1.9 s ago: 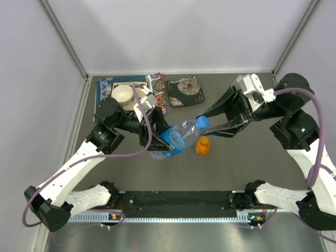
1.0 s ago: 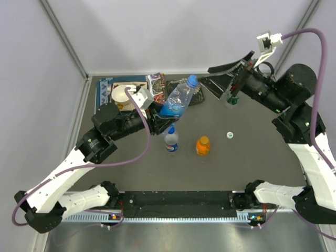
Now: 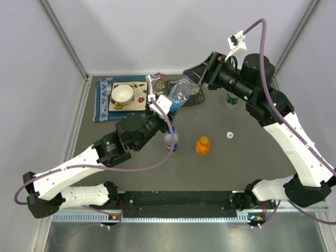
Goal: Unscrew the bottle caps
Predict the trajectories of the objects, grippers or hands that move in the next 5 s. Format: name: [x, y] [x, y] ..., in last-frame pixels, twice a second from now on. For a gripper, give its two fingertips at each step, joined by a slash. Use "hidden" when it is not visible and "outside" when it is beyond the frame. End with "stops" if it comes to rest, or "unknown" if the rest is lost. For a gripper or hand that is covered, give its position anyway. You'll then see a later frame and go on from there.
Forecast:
clear bottle with light blue label: [177, 98] [177, 98] [176, 102] [174, 119] [175, 134] [177, 138] [176, 129] [173, 124] [169, 120] [165, 120] [166, 120]
blue bottle cap: [188, 78] [189, 79] [188, 82] [191, 99] [199, 114] [204, 123] [206, 109] [224, 89] hidden hidden [224, 150]
robot's left gripper: [169, 104]/[177, 110] [169, 105]/[177, 111] [169, 109]/[176, 115] [172, 122]/[176, 131] [177, 140]/[175, 148] [177, 139]/[174, 147] [176, 128]/[175, 137] [172, 123]/[172, 132] [167, 121]/[169, 130] [163, 122]/[166, 132] [163, 122]/[166, 132]
robot's right gripper: [185, 72]/[195, 73] [186, 71]/[191, 72] [185, 75]/[189, 75] [187, 96]/[188, 90] [198, 124]/[195, 115] [203, 130]/[198, 121] [202, 109]/[201, 101] [221, 83]/[226, 78] [227, 126]/[232, 127] [227, 143]/[232, 144] [223, 146]/[227, 148]

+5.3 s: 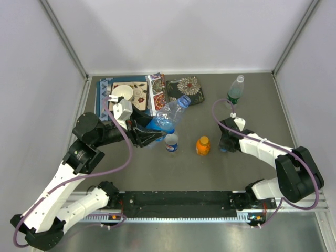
clear bottle with light blue label: [166, 120] [166, 120] [169, 120] [173, 120] [175, 121] [182, 113] [193, 99] [240, 94] [251, 104] [249, 105] [247, 104]
robot's left gripper: [163, 122]/[166, 132] [164, 122]/[167, 132] [164, 122]/[167, 131] [172, 122]/[175, 130] [176, 122]/[179, 130] [177, 121]/[180, 129] [163, 107]/[173, 124] [133, 104]/[150, 119] [137, 114]/[153, 128] [141, 116]/[157, 130] [142, 117]/[157, 130]
robot's right gripper: [223, 146]/[227, 148] [219, 145]/[228, 148] [224, 99]/[235, 103] [209, 94]/[218, 88] [189, 100]/[196, 94] [191, 99]/[193, 97] [204, 85]/[208, 83] [268, 72]/[274, 75] [264, 89]/[269, 92] [261, 90]/[266, 93] [257, 88]/[262, 91]

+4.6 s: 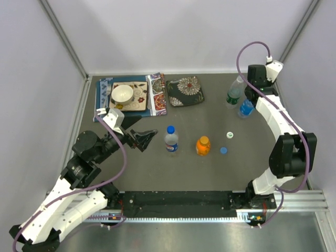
robot's left gripper: [142, 116]/[157, 130] [142, 117]/[157, 130] [143, 118]/[158, 131] [144, 120]/[158, 133] [144, 120]/[158, 133] [144, 120]/[158, 134] [144, 121]/[158, 134] [145, 120]/[160, 132] [132, 114]/[150, 122] [133, 117]/[150, 125] [133, 119]/[150, 127]
robot's right gripper: [259, 89]/[264, 91] [256, 88]/[261, 91] [256, 88]/[262, 91] [254, 88]/[265, 93] [256, 90]/[262, 93] [254, 90]/[263, 93] [253, 85]/[265, 91] [237, 73]/[252, 79] [199, 130]/[214, 128] [198, 138]/[213, 135] [202, 139]/[209, 138]

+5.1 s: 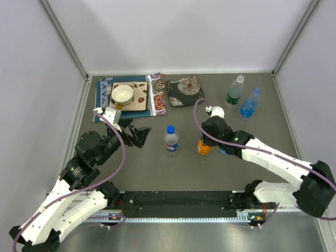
orange juice bottle: [205, 145] [189, 125] [176, 110] [170, 115] [169, 115] [169, 115] [169, 113] [169, 114] [168, 115] [168, 117] [172, 127]
orange bottle cap: hidden hidden [187, 103] [181, 107] [179, 107] [179, 106] [178, 103] [178, 102] [177, 104] [176, 106] [180, 115]
robot's left gripper: [133, 119]/[151, 127] [134, 99]/[153, 106] [163, 99]/[172, 116] [174, 111]/[178, 127] [174, 113]/[178, 127] [175, 116]/[178, 127] [168, 110]/[177, 121] [163, 108]/[176, 119] [162, 107]/[174, 117] [165, 113]/[176, 124] [180, 128]/[181, 142]
robot's right gripper: [203, 138]/[210, 137] [207, 92]/[215, 92] [181, 101]/[185, 99] [177, 104]/[180, 101] [175, 106]/[178, 103] [174, 107]/[178, 103] [176, 94]/[187, 92] [167, 92]/[178, 92] [170, 96]/[175, 96] [170, 103]/[175, 101] [176, 120]/[176, 112]

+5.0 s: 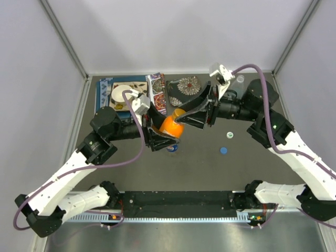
orange juice bottle: [172, 126] [174, 143] [176, 145] [177, 137] [177, 128] [177, 119] [174, 114] [173, 112] [171, 120] [171, 132] [172, 141]
orange bottle cap: [180, 114] [184, 133] [186, 136] [186, 127] [186, 117] [184, 108] [179, 104] [178, 102] [179, 108] [183, 121] [192, 127]
robot's left gripper: [179, 126]/[181, 140] [184, 144]/[177, 158] [184, 147]/[177, 160] [184, 136]/[181, 150] [181, 125]/[183, 139] [175, 113]/[185, 125] [169, 110]/[182, 120] [168, 109]/[181, 119] [172, 114]/[181, 127] [180, 133]/[177, 149] [180, 144]/[173, 160]
robot's right gripper: [175, 118]/[176, 111] [183, 140]/[179, 129] [185, 142]/[181, 132] [184, 138]/[181, 121] [180, 107]/[187, 89] [173, 95]/[187, 91] [170, 98]/[183, 96] [174, 98]/[180, 97] [173, 105]/[178, 100] [178, 128]/[176, 118] [189, 143]/[183, 132]

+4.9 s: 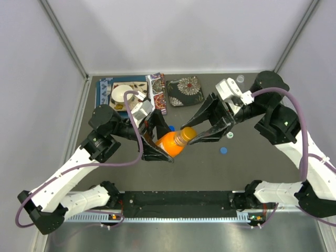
orange juice bottle: [172, 143] [172, 132] [157, 132] [155, 133] [155, 133] [156, 134] [157, 134] [165, 131] [165, 131] [171, 130] [216, 124]
orange bottle cap: [188, 134] [205, 102] hidden hidden hidden [206, 146] stops
robot's left gripper: [181, 143]/[174, 158] [179, 132]/[176, 147] [163, 129]/[166, 145] [160, 131]/[164, 145] [160, 131]/[164, 145] [161, 132]/[165, 146] [162, 132]/[166, 146] [168, 131]/[173, 144] [168, 131]/[173, 143] [167, 128]/[174, 145] [132, 111]/[149, 127]
robot's right gripper: [187, 141]/[182, 130] [198, 104]/[202, 95] [209, 130]/[216, 129] [205, 140]/[211, 140] [204, 143]/[210, 144] [200, 143]/[210, 143] [204, 77]/[220, 79] [178, 116]/[185, 106] [168, 125]/[174, 117] [169, 122]/[171, 119] [226, 100]/[232, 101]

